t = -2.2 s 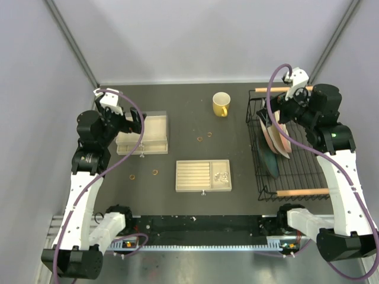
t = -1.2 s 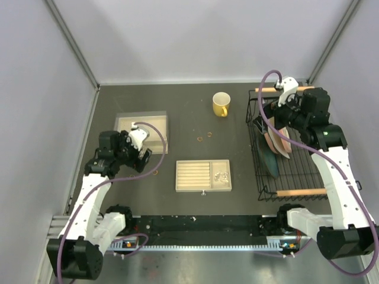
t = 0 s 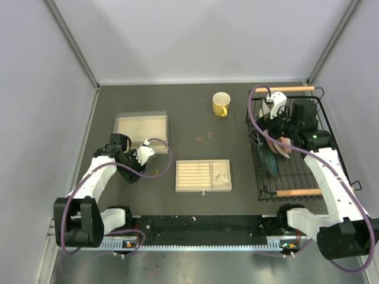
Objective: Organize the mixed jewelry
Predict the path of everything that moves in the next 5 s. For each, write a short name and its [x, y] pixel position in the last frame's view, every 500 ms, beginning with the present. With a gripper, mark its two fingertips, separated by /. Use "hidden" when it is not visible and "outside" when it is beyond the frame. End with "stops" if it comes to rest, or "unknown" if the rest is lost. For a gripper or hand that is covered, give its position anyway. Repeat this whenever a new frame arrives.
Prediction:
robot's left gripper: [132, 173]/[137, 180] [133, 176]/[137, 181] [133, 176]/[137, 181] [132, 177]/[135, 181] [133, 178]/[135, 180] [137, 180]/[137, 180] [159, 159]/[159, 159] [171, 133]/[171, 133] [185, 135]/[185, 135] stops
robot's right gripper: [249, 135]/[266, 124] [249, 135]/[266, 125] [250, 135]/[267, 124] [250, 135]/[268, 125] [251, 135]/[268, 124] [251, 135]/[268, 124] [243, 128]/[256, 116] [232, 109]/[244, 95] [215, 119]/[223, 105] [200, 131]/[204, 118] [191, 134]/[195, 123]

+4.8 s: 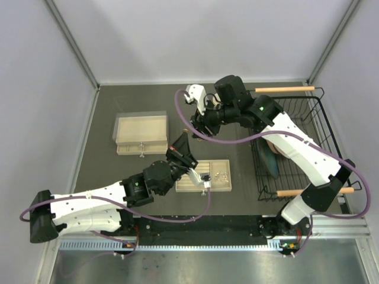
gold ring: [185, 131] [185, 131] [185, 131] hidden hidden hidden [211, 111] [212, 115] [206, 114] [200, 108] [195, 109]
robot's left gripper: [186, 134]/[186, 134] [186, 134]/[186, 134] [186, 135]/[186, 135] [186, 135]/[186, 135] [185, 135]/[185, 135] [186, 133]/[184, 139] [176, 117]/[178, 131] [150, 80]/[163, 97] [180, 123]/[187, 132] [189, 113]/[193, 121] [191, 111]/[193, 117]
robot's right gripper: [193, 135]/[197, 124] [188, 132]/[192, 122] [185, 132]/[188, 124] [184, 133]/[186, 127] [184, 131]/[185, 130] [185, 127]/[185, 127] [200, 113]/[200, 113] [213, 112]/[213, 112] [207, 110]/[207, 110] [201, 105]/[201, 105] [195, 107]/[195, 107]

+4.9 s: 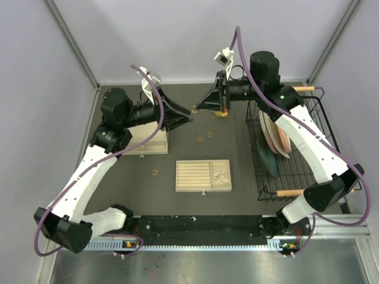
gold ring: [195, 109] [192, 110] [192, 110] [192, 109] [191, 110] [191, 114] [186, 123] hidden hidden hidden hidden
robot's left gripper: [190, 112]/[193, 117] [193, 112]/[194, 115] [194, 113]/[194, 114] [194, 113]/[194, 114] [193, 113]/[194, 114] [192, 117]/[192, 117] [185, 130]/[185, 130] [184, 157]/[184, 158] [183, 166]/[183, 166] stops
robot's right gripper: [195, 107]/[195, 107] [193, 108]/[193, 108] [193, 108]/[193, 108] [192, 108]/[192, 108] [191, 108]/[191, 108] [194, 109]/[196, 106] [222, 95]/[224, 92] [239, 103]/[243, 99] [246, 110]/[250, 106] [247, 111]/[252, 108] [249, 111]/[253, 108]

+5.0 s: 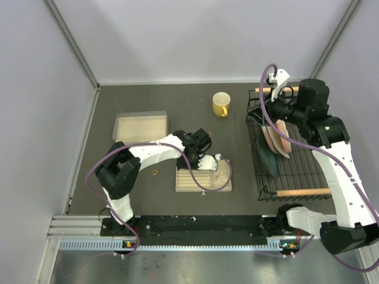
robot's left gripper: [182, 167]/[182, 167] [182, 167]/[182, 168] [182, 168]/[182, 169] [182, 168]/[182, 169] [185, 163]/[185, 167] [182, 157]/[182, 162] [161, 164]/[163, 169] [161, 171]/[164, 174] [158, 169]/[161, 172] [156, 171]/[159, 174] [156, 173]/[157, 175]
robot's right gripper: [249, 112]/[253, 108] [249, 112]/[253, 109] [250, 114]/[254, 110] [250, 115]/[254, 112] [251, 115]/[255, 112] [251, 116]/[255, 113] [248, 120]/[253, 116] [247, 124]/[252, 120] stops

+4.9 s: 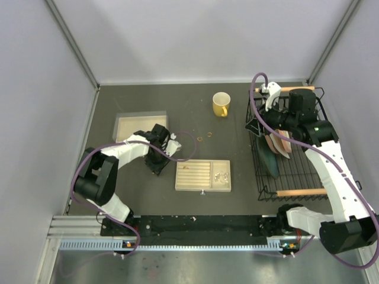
gold ring: [155, 172] [154, 172] [153, 174] [153, 173] hidden [152, 175] hidden hidden hidden hidden [171, 121]
robot's left gripper: [156, 173]/[158, 175] [156, 172]/[157, 173] [155, 172]/[156, 174] [155, 174]/[156, 176] [155, 174]/[156, 176] [154, 174]/[156, 176] [153, 175]/[155, 177] [154, 175]/[155, 177] [156, 177]/[156, 177] [168, 160]/[168, 160] [170, 127]/[170, 127]
robot's right gripper: [246, 125]/[251, 122] [246, 125]/[251, 121] [246, 125]/[251, 122] [246, 125]/[251, 121] [246, 125]/[251, 121] [246, 125]/[251, 121] [247, 126]/[251, 123] [247, 126]/[252, 123] [247, 126]/[252, 122] [246, 116]/[251, 112] [241, 103]/[246, 98]

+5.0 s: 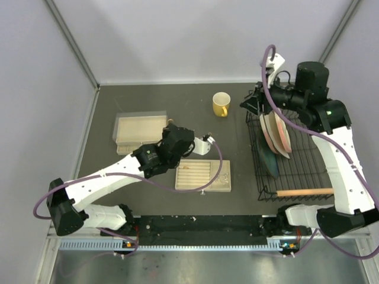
gold ring: [171, 121] [179, 117] [181, 114] [182, 116] hidden hidden hidden [205, 101] [197, 100] [191, 101] [189, 102]
robot's left gripper: [171, 126]/[171, 126] [180, 122]/[180, 122] [182, 117]/[182, 117] [184, 119]/[184, 119] [185, 120]/[185, 120] [185, 121]/[185, 121] [184, 115]/[183, 123] [164, 97]/[173, 111] [172, 108]/[180, 117] [183, 107]/[187, 116] [183, 102]/[186, 109]
robot's right gripper: [240, 103]/[244, 98] [211, 113]/[215, 106] [195, 120]/[198, 114] [188, 117]/[191, 112] [185, 117]/[188, 112] [185, 117]/[185, 116] [188, 115]/[188, 115] [212, 95]/[212, 95] [200, 96]/[200, 96] [193, 98]/[193, 98] [190, 100]/[190, 100]

